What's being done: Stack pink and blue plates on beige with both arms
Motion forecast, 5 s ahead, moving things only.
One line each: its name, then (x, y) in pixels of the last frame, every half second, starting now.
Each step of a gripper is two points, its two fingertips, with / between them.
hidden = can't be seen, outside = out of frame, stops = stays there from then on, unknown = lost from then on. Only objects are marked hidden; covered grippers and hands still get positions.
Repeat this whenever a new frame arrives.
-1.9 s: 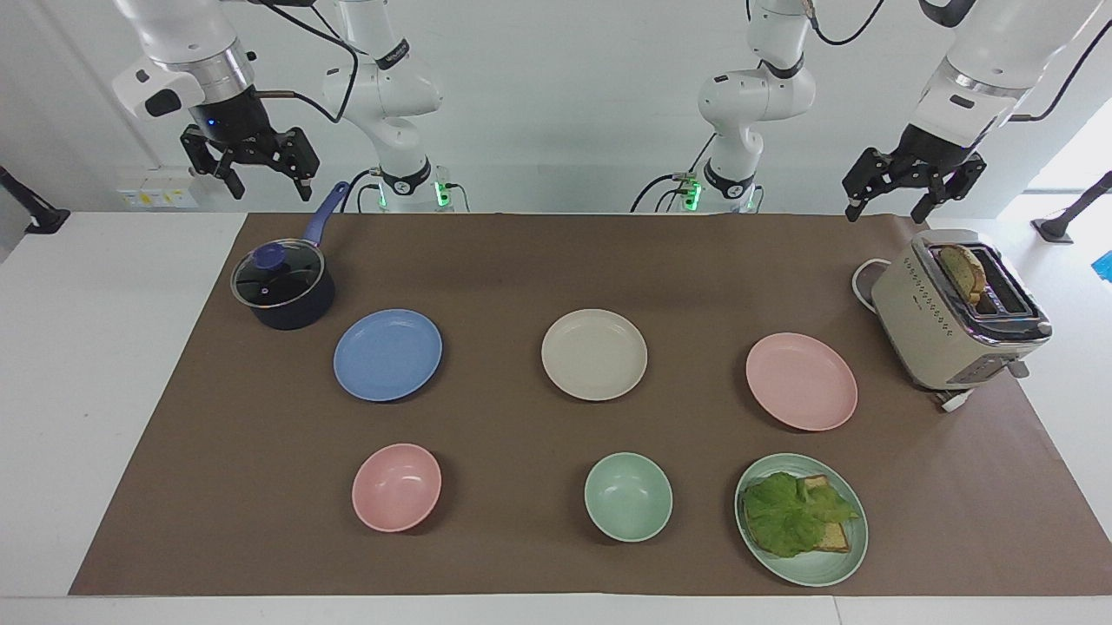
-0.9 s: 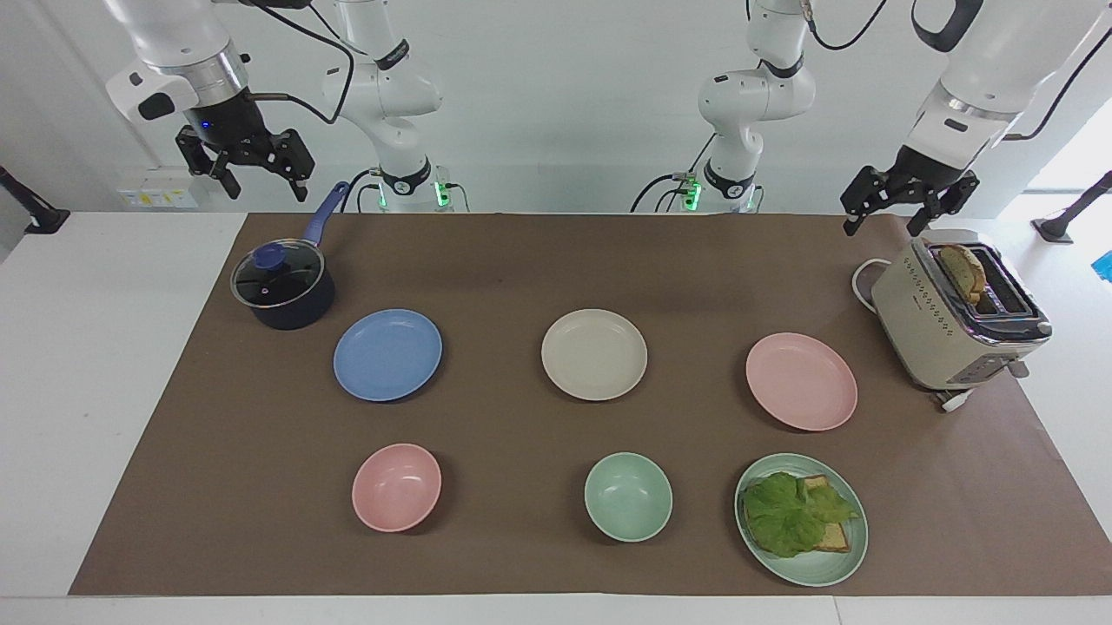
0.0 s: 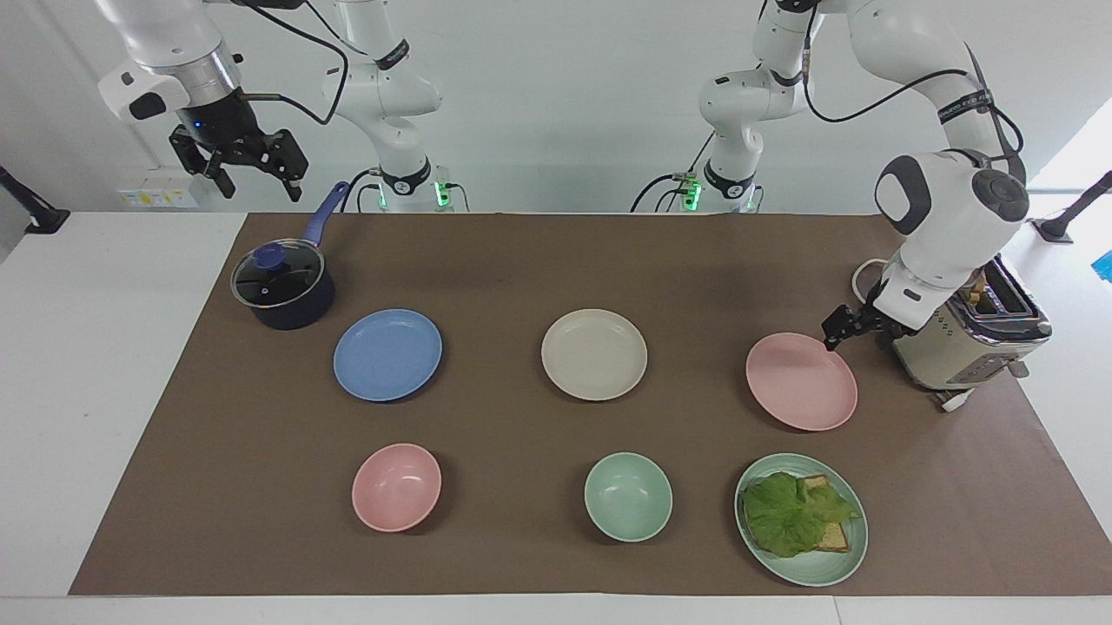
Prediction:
pink plate: (801, 382) (801, 382) (801, 382) (794, 382) (789, 373) (772, 343) (695, 337) (639, 338) (605, 347) (597, 346) (596, 349)
robot's left gripper: (832, 348)/(880, 346) (831, 371)/(875, 367) (822, 371)/(863, 368) (835, 372)/(843, 372) (837, 366)/(840, 366) (827, 336)/(829, 336) (749, 327)/(752, 327) (694, 328)/(696, 328) (650, 338)/(653, 338) (647, 337)/(649, 337) (637, 338)/(660, 337)
robot's right gripper: (232, 193)/(294, 197) (232, 193)/(294, 197) (232, 193)/(294, 197) (232, 193)/(294, 197) (232, 193)/(294, 197) (233, 193)/(294, 197) (233, 194)/(295, 197) (233, 194)/(295, 197) (233, 194)/(295, 197) (236, 203)/(298, 206) (252, 240)/(311, 242)

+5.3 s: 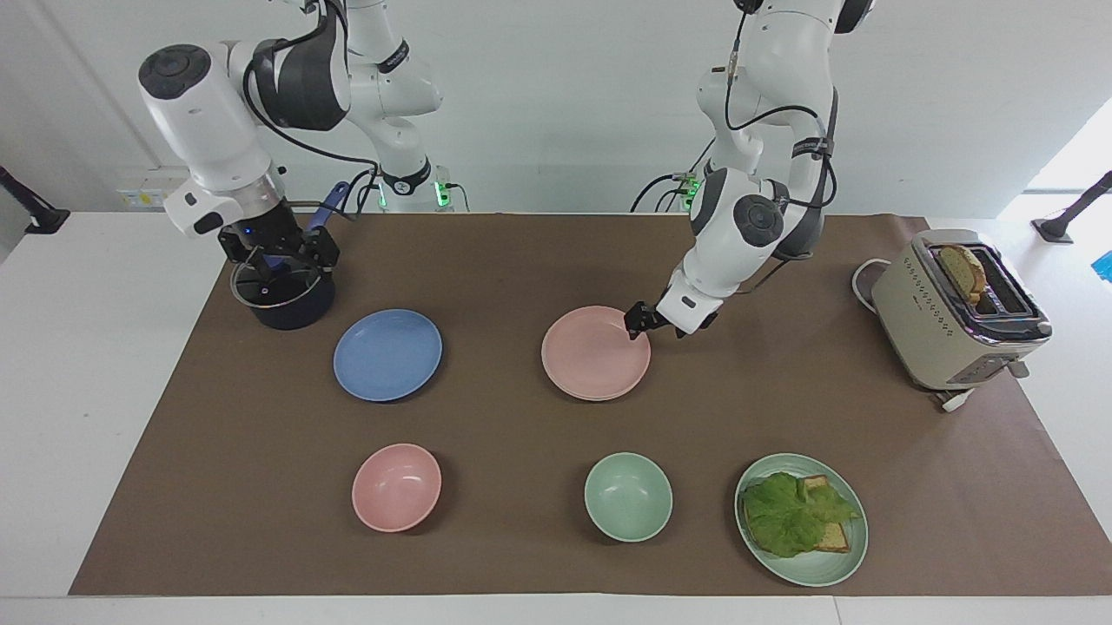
blue plate: (387, 354) (387, 354) (387, 354) (389, 359) (391, 365) (418, 322) (502, 321) (581, 331) (591, 339) (595, 342) (596, 348)
robot's left gripper: (634, 338)/(676, 336) (729, 348)/(776, 345) (796, 321)/(848, 320) (816, 274)/(873, 273) (833, 247)/(891, 245) (835, 247)/(894, 245) (835, 247)/(894, 245) (859, 248)/(916, 244) (872, 248)/(928, 243) stops
robot's right gripper: (269, 275)/(325, 277) (300, 348)/(351, 346) (313, 369)/(360, 365) (329, 370)/(353, 367) (336, 366)/(339, 365) (358, 324)/(360, 323) (445, 319)/(447, 319) (526, 326)/(528, 326) (538, 336)/(541, 336) (543, 339)/(545, 339) (536, 340)/(551, 339)

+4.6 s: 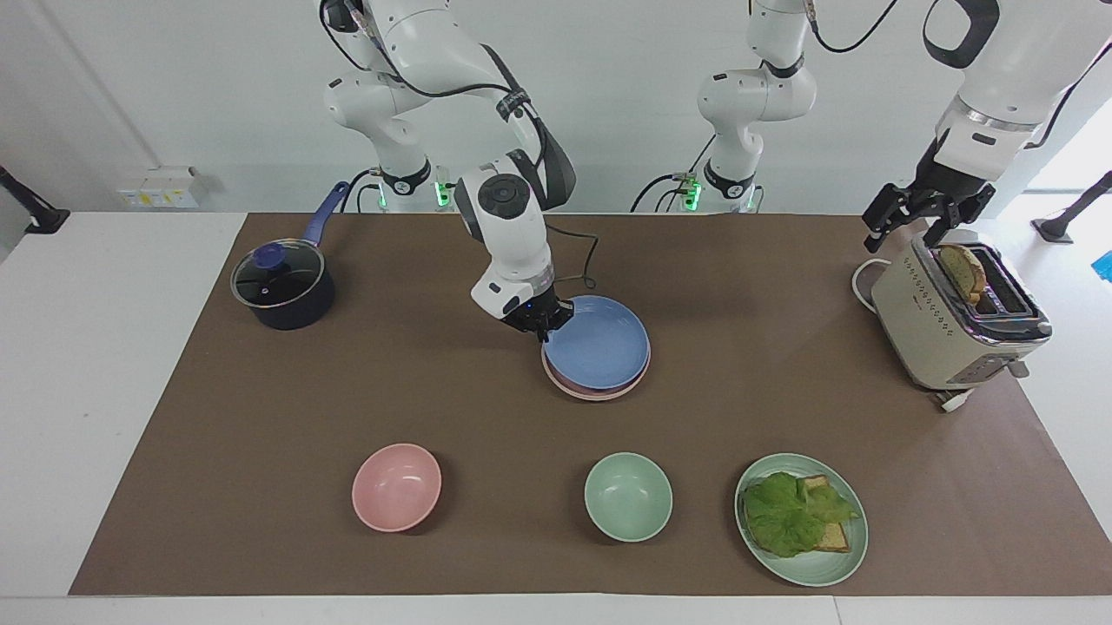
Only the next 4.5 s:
robot's right gripper: (543, 339)/(545, 339) (532, 340)/(554, 338) (501, 343)/(549, 341) (417, 332)/(472, 333) (328, 273)/(388, 276) (263, 230)/(326, 233) (242, 205)/(304, 210) stops

